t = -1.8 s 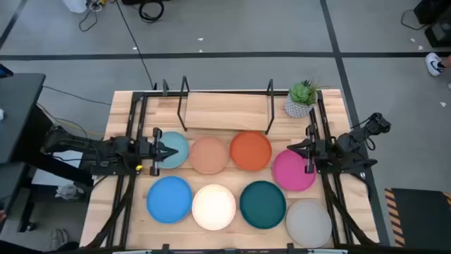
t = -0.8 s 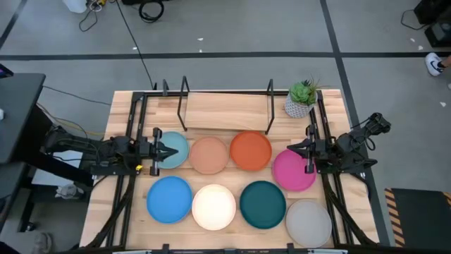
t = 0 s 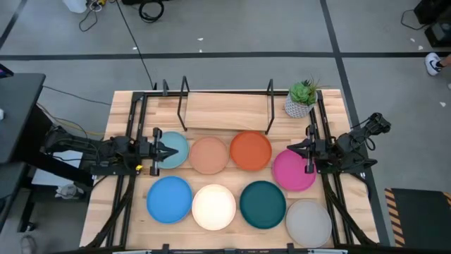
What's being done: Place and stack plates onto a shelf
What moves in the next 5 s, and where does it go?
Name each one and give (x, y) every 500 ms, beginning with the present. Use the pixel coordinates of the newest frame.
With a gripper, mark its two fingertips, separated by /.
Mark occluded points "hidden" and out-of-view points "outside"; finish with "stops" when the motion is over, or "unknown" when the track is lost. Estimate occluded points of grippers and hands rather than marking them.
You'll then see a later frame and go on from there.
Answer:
robot's right gripper: (287, 147)/(287, 147) (287, 147)/(287, 147) (287, 147)/(287, 147) (295, 138)/(295, 138) (301, 129)/(301, 129) (278, 136)/(278, 136) (261, 147)/(261, 146) (243, 162)/(243, 155) (241, 168)/(242, 161) (242, 171)/(242, 166) (241, 173)/(241, 173)

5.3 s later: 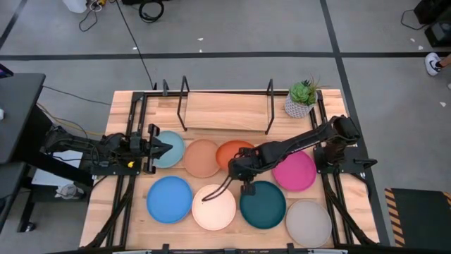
orange plate: (236, 158) (239, 134) (245, 116) (247, 110) stops
salmon plate: (202, 158) (204, 158) (204, 158) (204, 158) (204, 158) (204, 158) (204, 158) (204, 158) (205, 158) (209, 155) (205, 139)
robot's right gripper: (238, 176)/(238, 176) (239, 154)/(239, 154) (244, 133)/(244, 133) (242, 130)/(243, 129) (242, 132)/(243, 129) (233, 155)/(232, 149) (233, 173)/(231, 167) (223, 170)/(221, 165) (220, 167)/(217, 164) (223, 168)/(223, 168) (217, 156)/(217, 155)

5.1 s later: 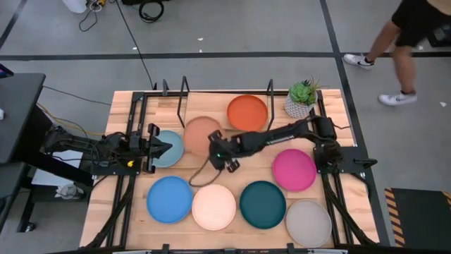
salmon plate: (204, 135) (203, 117) (205, 112) stops
dark teal plate: (263, 205) (263, 205) (263, 205) (263, 205) (263, 205) (263, 205) (262, 204) (261, 201) (258, 187) (246, 151) (241, 110)
robot's right gripper: (215, 152)/(215, 152) (213, 131)/(213, 131) (214, 128)/(214, 127) (215, 125)/(214, 122) (224, 150)/(223, 147) (244, 180)/(242, 175) (252, 187)/(250, 181) (252, 183)/(251, 181) (251, 171)/(251, 171) (238, 129)/(238, 129) (247, 88)/(247, 87)

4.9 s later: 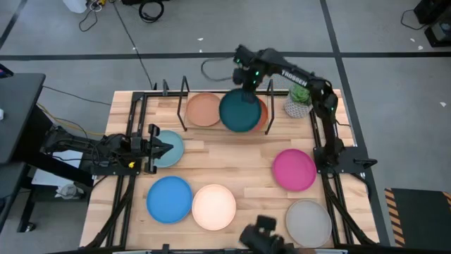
magenta plate: (294, 170) (294, 170) (294, 170) (294, 170) (294, 170) (294, 170) (294, 170) (293, 169) (288, 165) (271, 159) (242, 157)
robot's right gripper: (244, 91)/(244, 91) (251, 89)/(251, 88) (249, 89)/(250, 86) (232, 117)/(232, 113) (233, 162)/(232, 159) (243, 188)/(241, 185) (268, 180)/(268, 175) (276, 183)/(278, 175) (277, 185)/(277, 181) (273, 181)/(273, 180) (256, 175)/(256, 175)

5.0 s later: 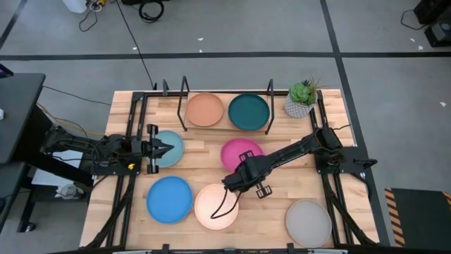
magenta plate: (242, 157) (234, 136) (241, 123) (248, 109) stops
gray plate: (309, 224) (309, 224) (309, 224) (309, 224) (309, 224) (309, 224) (307, 222) (296, 213) (286, 205) (271, 190) (238, 150)
robot's right gripper: (256, 175)/(256, 175) (248, 154)/(248, 153) (254, 134)/(254, 134) (254, 129)/(254, 126) (258, 156)/(257, 152) (286, 192)/(285, 188) (297, 205)/(297, 201) (296, 209)/(296, 205) (293, 194)/(293, 194) (272, 167)/(272, 167) (244, 131)/(244, 131)

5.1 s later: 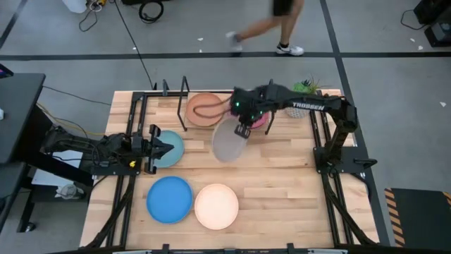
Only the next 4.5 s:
gray plate: (230, 139) (236, 139) (253, 171) (255, 175) (256, 174) (256, 174) (253, 172) (232, 167) (215, 140) (209, 120)
robot's right gripper: (241, 122)/(241, 122) (246, 120)/(246, 119) (259, 154)/(259, 154) (256, 150)/(256, 147) (257, 185)/(255, 182) (264, 195)/(261, 188) (265, 191)/(264, 190) (249, 185)/(249, 185) (225, 157)/(225, 157) (223, 137)/(222, 137)

